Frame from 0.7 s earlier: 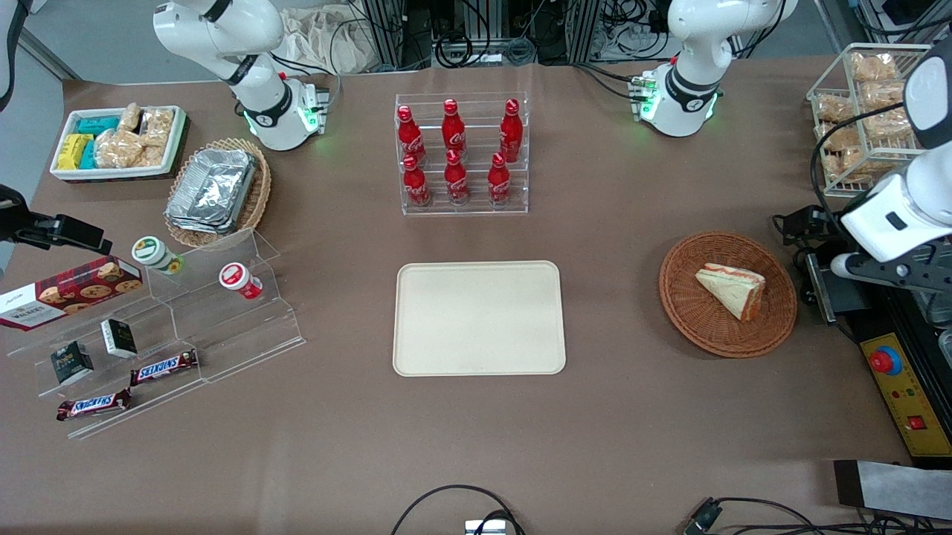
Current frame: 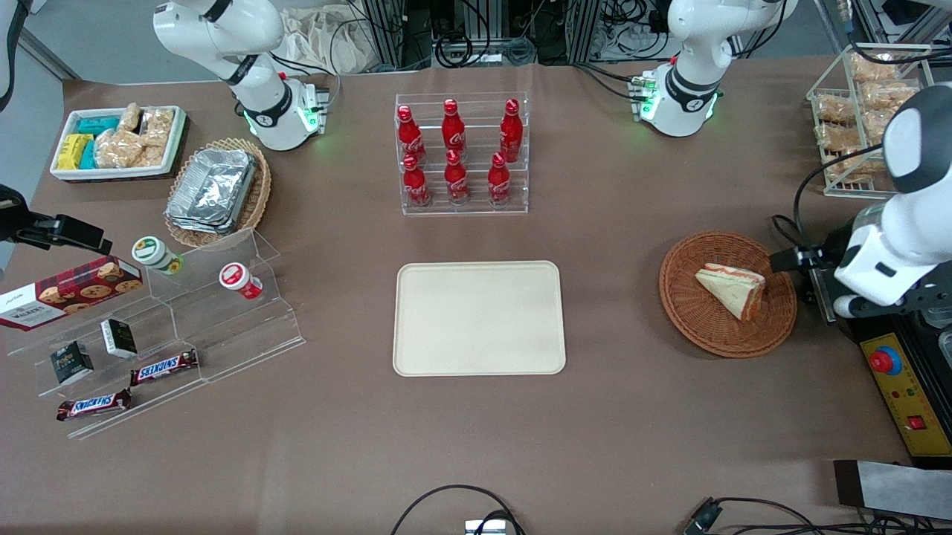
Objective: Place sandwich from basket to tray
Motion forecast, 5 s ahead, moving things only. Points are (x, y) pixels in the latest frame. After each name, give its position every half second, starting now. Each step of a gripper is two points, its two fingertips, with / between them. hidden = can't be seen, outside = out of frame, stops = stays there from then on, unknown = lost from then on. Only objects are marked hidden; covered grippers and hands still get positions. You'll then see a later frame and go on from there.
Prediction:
wrapped triangular sandwich: (733, 288) (733, 288) (733, 288) (733, 287) (733, 281) (743, 297) (611, 298) (568, 315) (551, 315) stops
gripper: (773, 269)/(826, 259) (737, 300)/(775, 281) (743, 302)/(774, 280) (733, 301)/(759, 280) (739, 285)/(751, 276) (753, 297)/(763, 294) (612, 295)/(623, 294) (566, 320)/(576, 319) (549, 319)/(558, 318) (548, 320)/(555, 319) (533, 318)/(557, 316)

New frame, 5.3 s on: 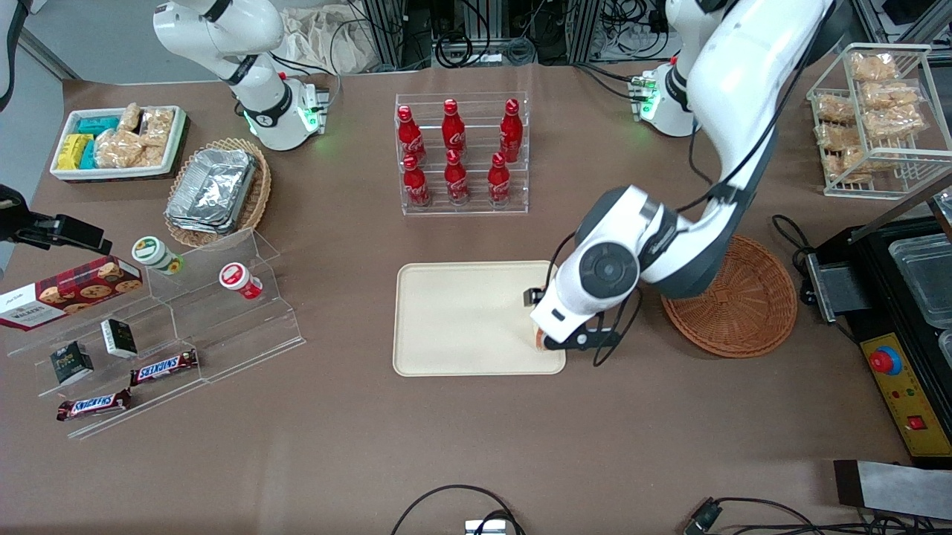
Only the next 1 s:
gripper: (540, 302)/(583, 299) (597, 246)/(646, 243) (644, 233)/(696, 228)

